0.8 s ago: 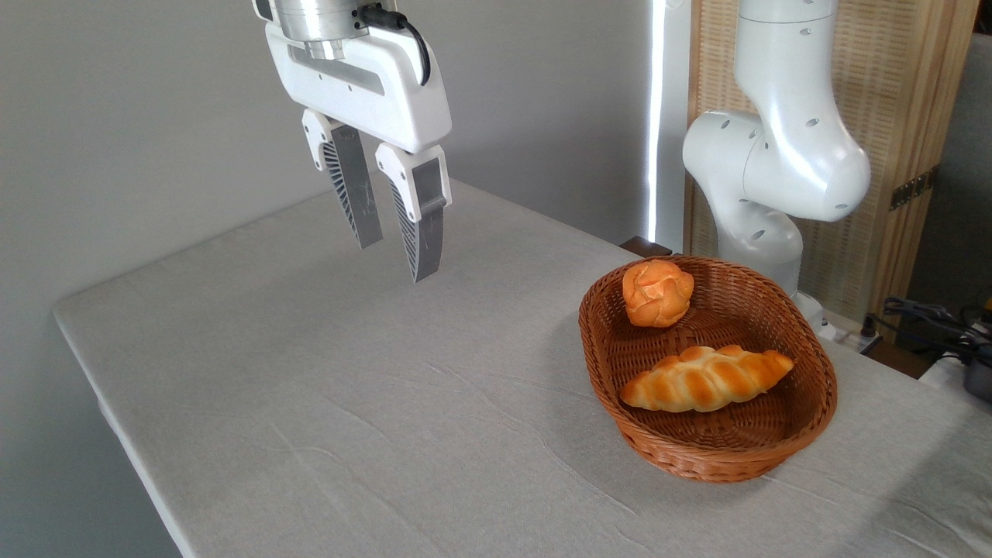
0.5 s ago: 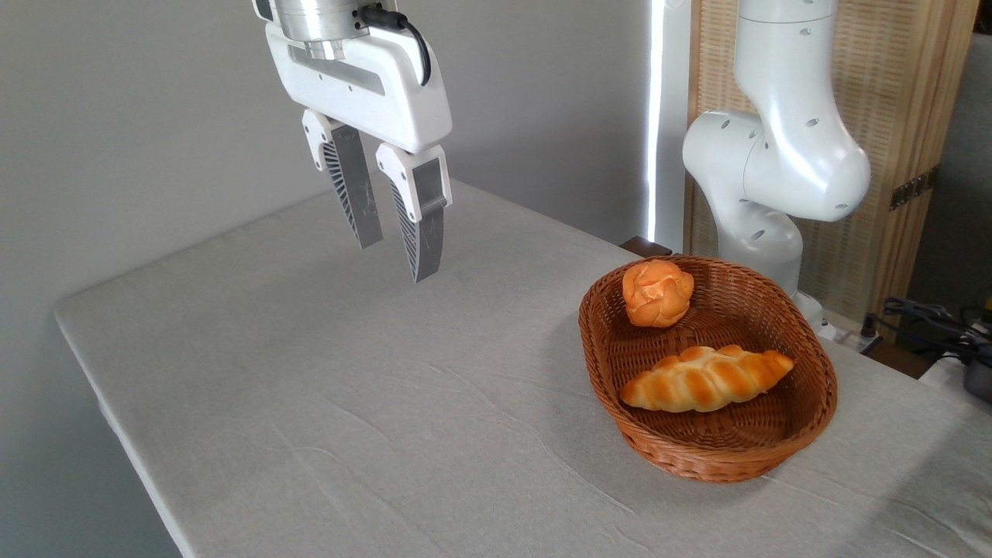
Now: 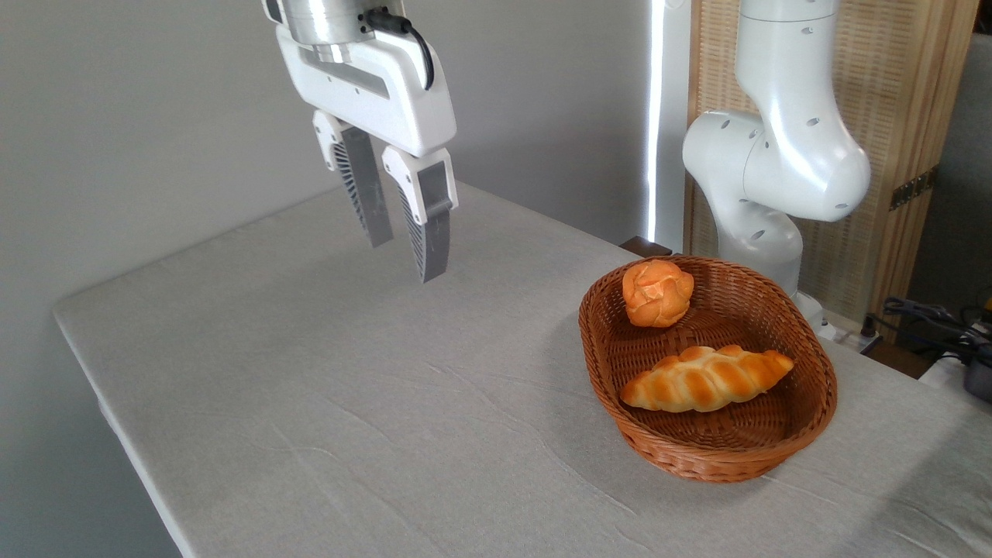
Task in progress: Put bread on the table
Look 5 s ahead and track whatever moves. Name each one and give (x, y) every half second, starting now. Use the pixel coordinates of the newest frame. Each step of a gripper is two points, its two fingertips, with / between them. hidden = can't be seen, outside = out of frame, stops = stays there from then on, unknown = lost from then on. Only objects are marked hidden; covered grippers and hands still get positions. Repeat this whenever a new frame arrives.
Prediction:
long braided bread: (705, 380) (705, 380) (705, 380) (705, 380) (705, 380) (705, 378) (606, 343) (507, 308) (436, 297) (406, 324) (381, 346)
robot gripper: (383, 243)/(436, 279) (505, 243)/(543, 290) (590, 296)/(626, 340) (674, 349)/(710, 391) (685, 366)/(718, 406) (696, 377)/(708, 394) (599, 341)/(610, 357) (502, 305)/(512, 321) (429, 288)/(441, 307) (393, 297)/(412, 327) (364, 300)/(392, 337)

